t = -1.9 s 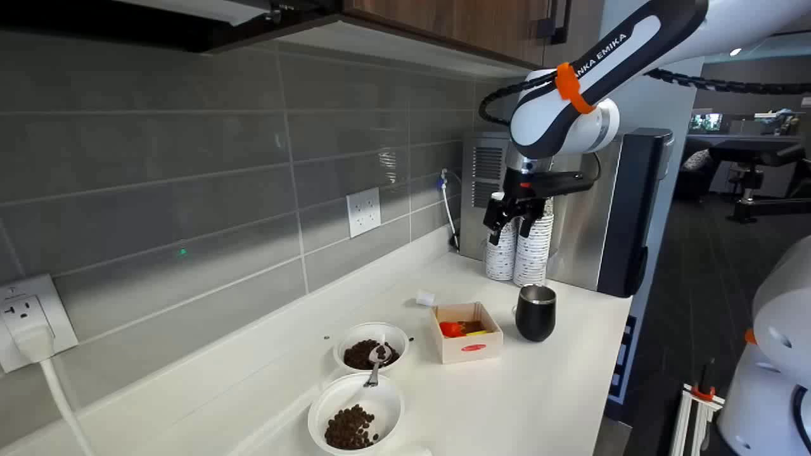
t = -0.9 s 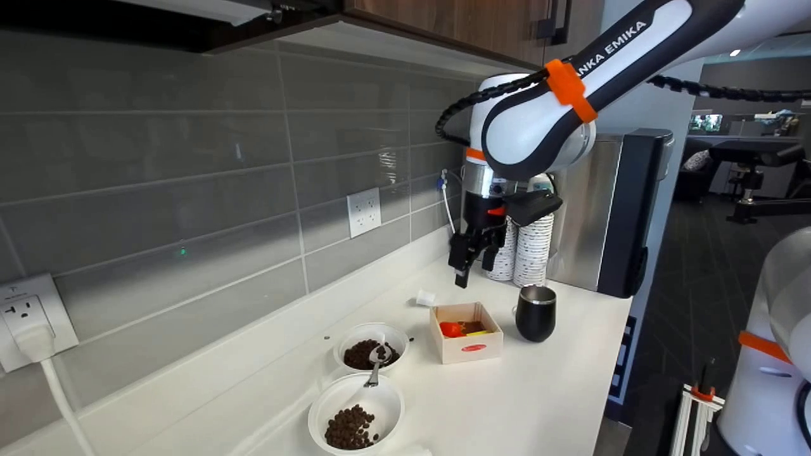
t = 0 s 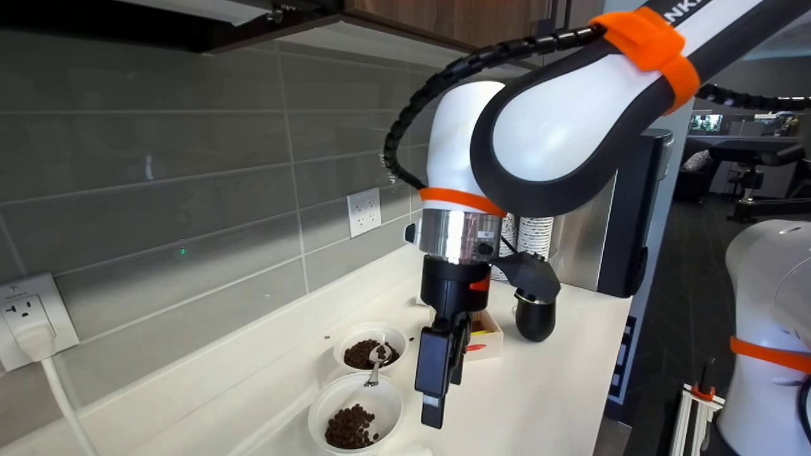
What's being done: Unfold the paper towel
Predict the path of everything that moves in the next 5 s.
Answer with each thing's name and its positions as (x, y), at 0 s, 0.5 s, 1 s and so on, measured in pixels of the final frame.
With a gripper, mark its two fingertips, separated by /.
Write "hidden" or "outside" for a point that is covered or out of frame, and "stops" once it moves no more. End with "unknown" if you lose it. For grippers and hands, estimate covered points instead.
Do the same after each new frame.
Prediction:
gripper: (452, 382)/(434, 422) (430, 402)/(403, 443) (449, 444)/outside outside outside outside outside outside outside outside outside

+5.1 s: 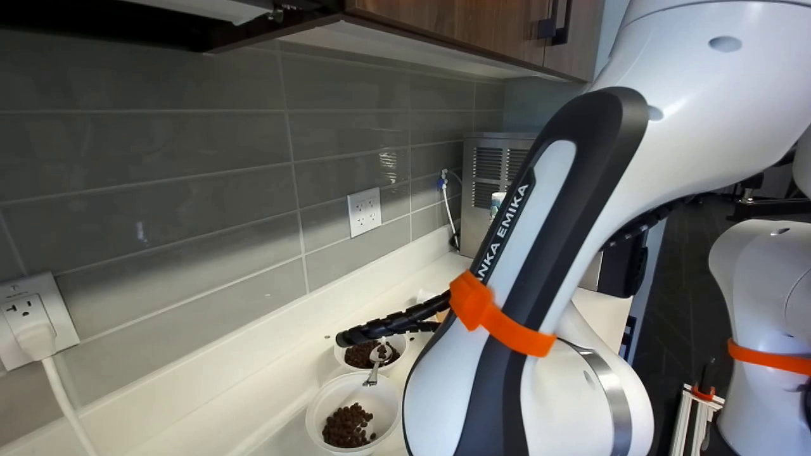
gripper: outside outside outside outside outside outside outside (378, 453)/(378, 454) (375, 449)/outside (403, 450)/outside outside

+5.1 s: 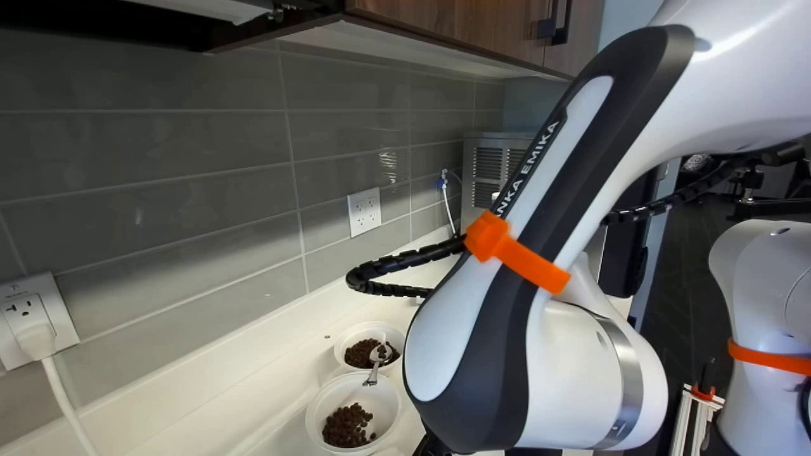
gripper: outside outside outside outside outside outside outside outside (415, 453)/(415, 453) (414, 454)/(413, 454) outside

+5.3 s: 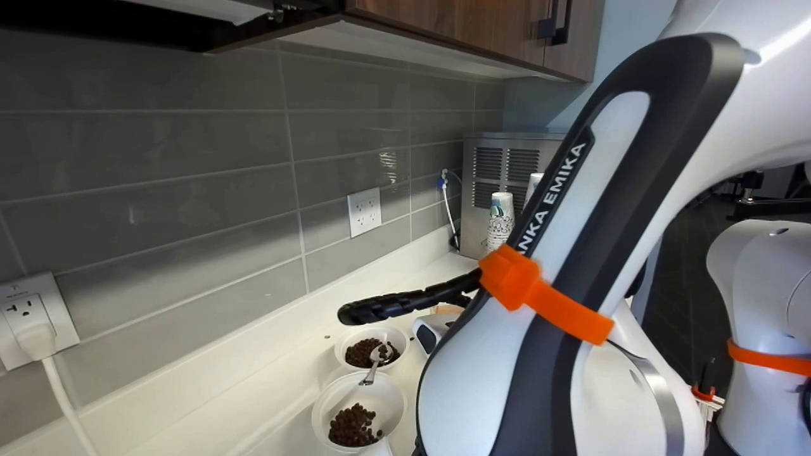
white paper towel: (388, 455) (359, 455) (307, 455) (257, 438) (225, 427) (276, 416) (308, 429) (339, 442) (409, 453) (467, 454) (482, 454)
gripper: outside outside outside (268, 424)/(268, 424) (233, 394)/(233, 395) (312, 383)/(312, 383) (359, 402)/(359, 402) (404, 433)/(403, 434) outside outside (520, 442)/(520, 442)

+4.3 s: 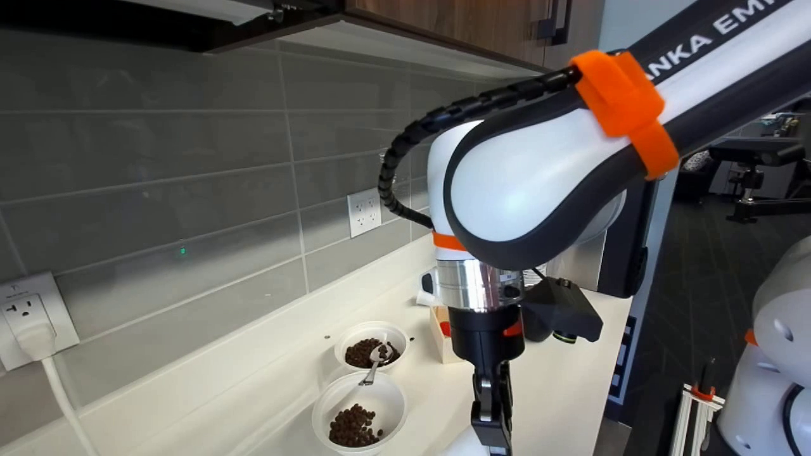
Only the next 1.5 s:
gripper: outside (524, 447)/(524, 448) (507, 432)/(507, 433) (500, 423)/(500, 423)

